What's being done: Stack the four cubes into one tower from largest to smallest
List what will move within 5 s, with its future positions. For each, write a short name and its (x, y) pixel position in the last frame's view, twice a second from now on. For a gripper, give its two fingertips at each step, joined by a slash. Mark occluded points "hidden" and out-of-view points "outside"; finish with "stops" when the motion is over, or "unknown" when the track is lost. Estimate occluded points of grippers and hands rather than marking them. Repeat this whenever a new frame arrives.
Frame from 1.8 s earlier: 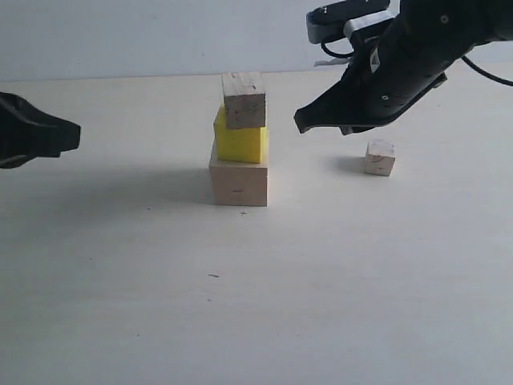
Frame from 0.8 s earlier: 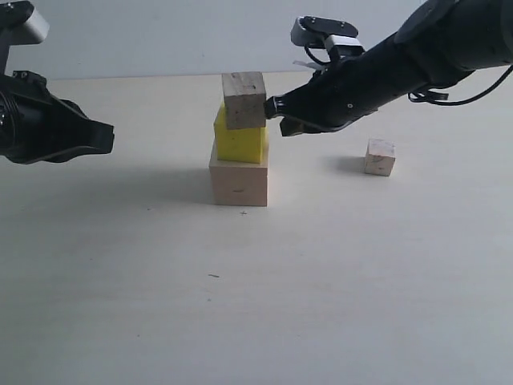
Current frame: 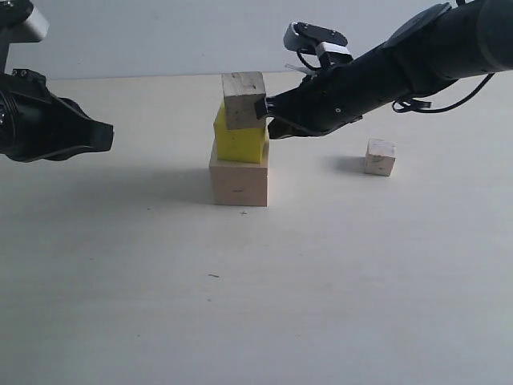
robot's left gripper: (109, 141)/(110, 141) (109, 140)/(110, 140) (109, 140)/(110, 140) (109, 140)/(110, 140) (109, 140)/(110, 140) (111, 129)/(112, 129) (162, 103)/(163, 103) (193, 103)/(193, 103) (212, 104)/(212, 105) (216, 100)/(216, 100) (210, 94)/(211, 95)
robot's right gripper: (271, 134)/(271, 134) (268, 131)/(269, 131) (268, 126)/(268, 126) (267, 125)/(267, 125) (273, 110)/(274, 110) (295, 89)/(295, 89) (289, 97)/(290, 97) (281, 108)/(281, 108) (269, 103)/(269, 103) (263, 101)/(263, 101) (263, 100)/(263, 100)

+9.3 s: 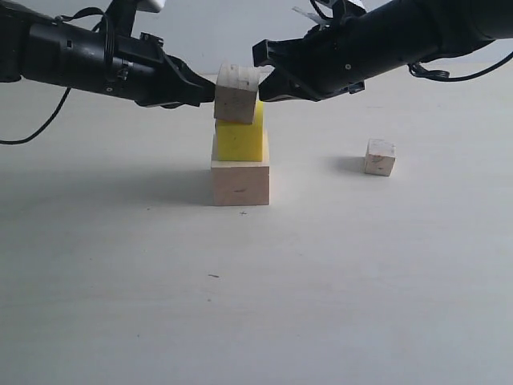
robot's left gripper: (218, 92)/(218, 92) (220, 104)/(220, 104) (220, 106)/(220, 106) (213, 100)/(213, 100) (208, 110)/(208, 110) (202, 112)/(202, 112) (202, 138)/(202, 138) stops
robot's right gripper: (259, 95)/(259, 95) (259, 94)/(260, 94) (260, 94)/(260, 94) (259, 94)/(260, 94) (271, 95)/(271, 95) (281, 112)/(282, 112) (270, 126)/(270, 126) (265, 123)/(265, 123) (267, 124)/(268, 124) (265, 120)/(265, 120) (263, 119)/(263, 119)

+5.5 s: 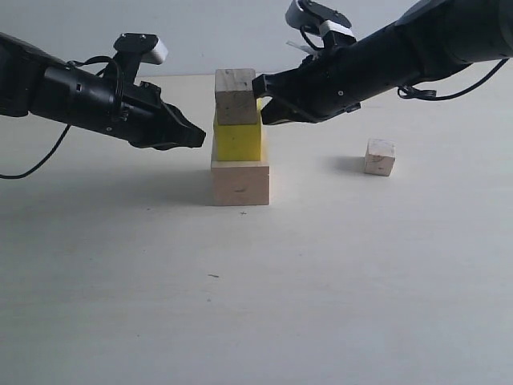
robot's left gripper: (203, 139)/(203, 139) (203, 139)/(203, 139) (208, 137)/(208, 138) (208, 130)/(208, 130) (209, 125)/(209, 126) (213, 137)/(214, 137) (214, 136)/(214, 136) (214, 136)/(214, 136) (201, 141)/(201, 141) (199, 160)/(199, 160) (210, 173)/(210, 173)
robot's right gripper: (263, 119)/(263, 119) (260, 115)/(260, 115) (274, 124)/(274, 124) (271, 130)/(271, 130) (264, 142)/(264, 142) (263, 145)/(263, 145) (261, 148)/(261, 148) (271, 155)/(271, 155) (278, 148)/(279, 148) (283, 150)/(283, 150) (298, 151)/(298, 151)

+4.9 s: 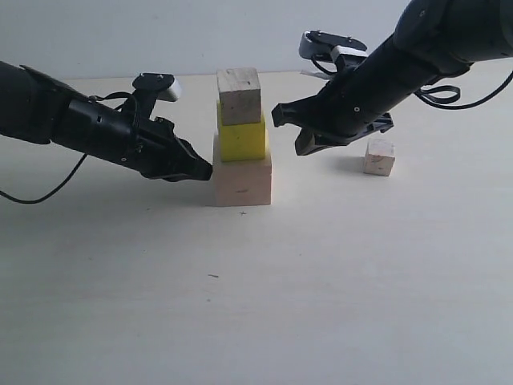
robot's right gripper: (298, 152)/(298, 152) (298, 151)/(298, 151) (276, 140)/(276, 140) (274, 134)/(274, 134) (268, 136)/(268, 136) (265, 141)/(265, 141) (269, 139)/(269, 139) (273, 147)/(274, 147) (269, 146)/(269, 146) (266, 147)/(267, 147) (265, 149)/(265, 149)

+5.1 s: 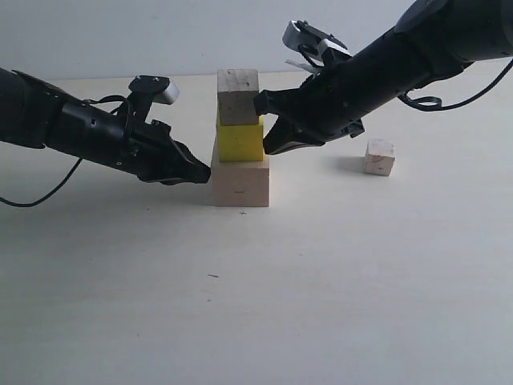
robot's left gripper: (208, 176)/(208, 176) (208, 176)/(208, 176) (208, 176)/(209, 176) (208, 176)/(209, 176) (164, 150)/(165, 150) (175, 162)/(175, 162) (141, 91)/(141, 91) outside outside outside outside
robot's right gripper: (265, 150)/(265, 150) (266, 151)/(266, 151) (268, 142)/(268, 142) (264, 141)/(264, 141) (315, 127)/(315, 127) (353, 130)/(354, 130) (398, 70)/(398, 70) (463, 35)/(463, 35) outside (434, 81)/(442, 80) (381, 106)/(429, 101)

